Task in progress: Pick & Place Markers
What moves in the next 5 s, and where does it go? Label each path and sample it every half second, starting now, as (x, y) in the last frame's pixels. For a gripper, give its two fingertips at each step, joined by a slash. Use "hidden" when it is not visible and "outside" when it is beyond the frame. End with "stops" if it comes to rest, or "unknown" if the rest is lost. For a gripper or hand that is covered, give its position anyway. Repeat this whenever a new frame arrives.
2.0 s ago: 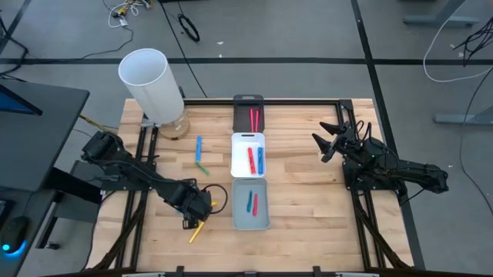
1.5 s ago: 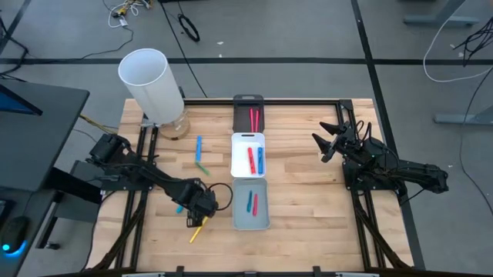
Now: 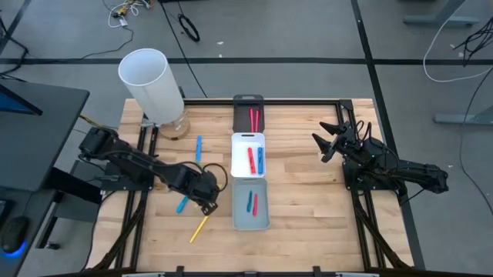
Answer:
yellow marker: (207, 193) (209, 187) (212, 181) (215, 173) (226, 155) (236, 138) (241, 123) (245, 114) stops
robot's left gripper: (207, 197)/(208, 198) (207, 192)/(208, 193) (205, 184)/(207, 184) (214, 174)/(216, 174) (225, 156)/(226, 156) (240, 140)/(241, 140) (240, 124)/(241, 123) (245, 113)/(246, 113) (243, 114)/(244, 114) (244, 117)/(246, 117) (242, 117)/(249, 117)

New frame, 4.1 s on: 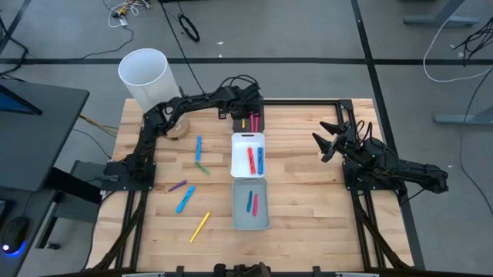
robot's left gripper: (243, 116)/(244, 116) (243, 117)/(246, 117) (241, 117)/(250, 117) (244, 114)/(253, 115) (240, 114)/(248, 116) (241, 121)/(248, 127) (238, 137)/(245, 145) (241, 150)/(246, 158) (221, 154)/(226, 163) (194, 169)/(202, 176) (186, 188)/(195, 194)

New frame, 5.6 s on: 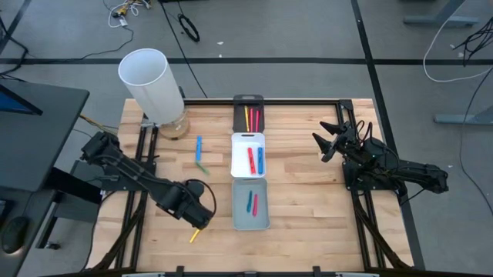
yellow marker: (200, 228) (200, 228) (200, 228) (200, 228) (201, 228) (202, 228) (200, 225) (194, 220) (190, 211) (192, 200) (194, 185)
robot's left gripper: (189, 207)/(198, 212) (188, 215)/(197, 220) (193, 223)/(201, 228) (196, 227)/(204, 232) (200, 229)/(201, 230) (200, 229)/(202, 229) (200, 226)/(201, 227) (193, 222)/(194, 223) (182, 215)/(184, 216) (189, 202)/(191, 202) (190, 186)/(191, 186)

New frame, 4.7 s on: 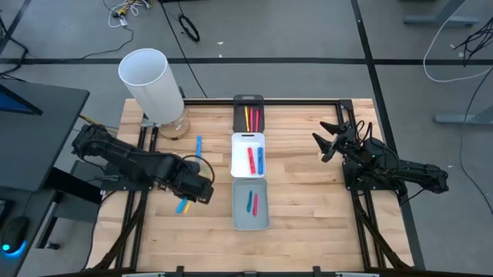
yellow marker: (193, 195) (194, 178) (204, 155) (222, 139) (238, 119) (242, 102) (243, 109) (243, 114) (243, 118) stops
robot's left gripper: (192, 195)/(194, 196) (193, 178)/(195, 178) (203, 157)/(205, 157) (221, 139)/(222, 139) (238, 117)/(239, 117) (242, 102)/(243, 102) (244, 108)/(245, 108) (244, 114)/(245, 114) (243, 118)/(244, 118) (241, 120)/(247, 120) (242, 121)/(250, 121)

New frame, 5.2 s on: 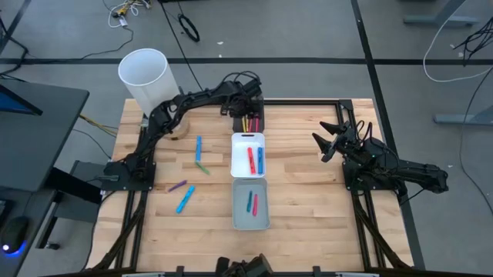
robot's left gripper: (242, 117)/(250, 118) (243, 108)/(250, 111) (243, 106)/(250, 110) (217, 114)/(225, 119) (190, 134)/(197, 139) (172, 158)/(180, 163) (165, 177)/(173, 183) (173, 190)/(181, 195) (181, 198)/(189, 201) stops

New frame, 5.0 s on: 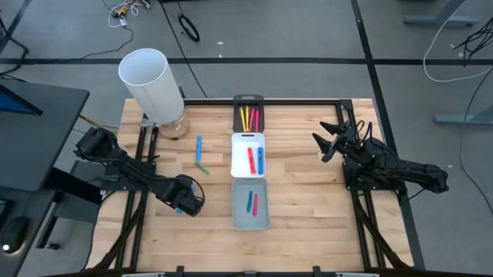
thick blue marker: (186, 199) (189, 198) (190, 195) (194, 194) (208, 192) (220, 178) (227, 163) (234, 148) (238, 146) (240, 151) (241, 155)
robot's left gripper: (184, 199)/(190, 202) (188, 200)/(191, 201) (189, 196)/(192, 197) (193, 193)/(196, 194) (205, 194)/(209, 195) (223, 176)/(226, 176) (240, 153)/(243, 153) (238, 142)/(241, 142) (238, 147)/(241, 147) (238, 152)/(241, 152) (241, 156)/(244, 156)

